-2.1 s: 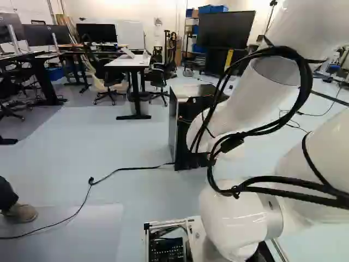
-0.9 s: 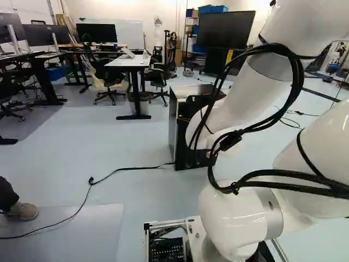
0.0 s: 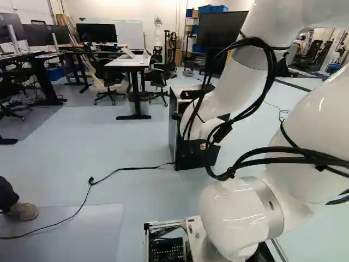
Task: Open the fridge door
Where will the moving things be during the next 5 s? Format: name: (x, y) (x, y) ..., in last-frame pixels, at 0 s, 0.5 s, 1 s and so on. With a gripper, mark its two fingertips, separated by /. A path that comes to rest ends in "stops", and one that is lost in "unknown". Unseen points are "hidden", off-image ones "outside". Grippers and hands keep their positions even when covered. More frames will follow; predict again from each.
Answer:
robot gripper: (191, 111)/(215, 110) (187, 108)/(210, 106) (183, 105)/(205, 103) (180, 104)/(200, 99) (179, 104)/(197, 97) (179, 105)/(195, 97) (180, 106)/(194, 97) (181, 107)/(193, 97) (182, 107)/(192, 98) (183, 107)/(192, 97) (185, 107)/(193, 97)

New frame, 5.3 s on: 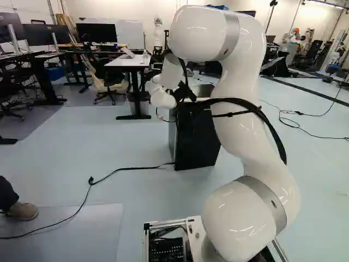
black mini fridge door: (201, 134) (201, 134) (201, 134) (201, 134) (201, 134) (202, 135) (204, 139) (206, 141) (208, 143) (213, 146) (219, 148)
black power cord: (91, 185) (91, 185) (91, 185) (91, 185) (91, 185) (91, 185) (92, 185) (93, 185) (94, 185) (97, 185) (101, 186)
robot gripper: (186, 107)/(194, 97) (188, 108)/(195, 97) (189, 106)/(194, 99) (190, 104)/(193, 100) (191, 105)/(194, 101) (194, 107)/(197, 103) (201, 110)/(204, 106) (209, 113)/(212, 109) (218, 117)/(222, 114) (230, 126)/(234, 123) (239, 132)/(243, 130)

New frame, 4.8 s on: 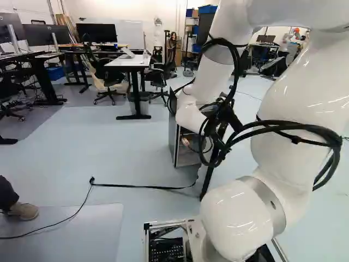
black mini fridge door: (217, 148) (222, 149) (228, 150) (235, 151) (241, 151) (244, 150) (248, 150) (251, 149) stops
black power cord: (100, 186) (103, 187) (107, 188) (112, 190) (116, 192) (119, 193) (123, 195) (126, 196) stops
robot gripper: (236, 131)/(240, 129) (243, 133)/(248, 131) (251, 134)/(256, 132) (261, 134)/(266, 133) (269, 132)/(273, 130) (272, 129)/(276, 127) (275, 127)/(279, 124) (278, 124)/(282, 122) (275, 126)/(284, 118) (265, 130)/(279, 116) (254, 136)/(272, 119)

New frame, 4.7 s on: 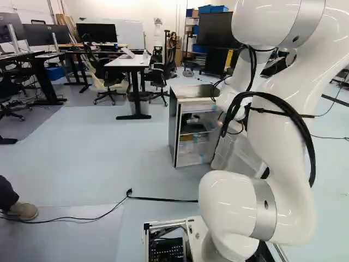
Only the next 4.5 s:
robot gripper: (260, 131)/(276, 116) (250, 139)/(269, 122) (247, 139)/(266, 122) (246, 138)/(266, 122) (240, 134)/(260, 121) (233, 131)/(255, 119) (222, 125)/(246, 117) (210, 119)/(235, 115) (202, 117)/(227, 115) (198, 117)/(223, 116)

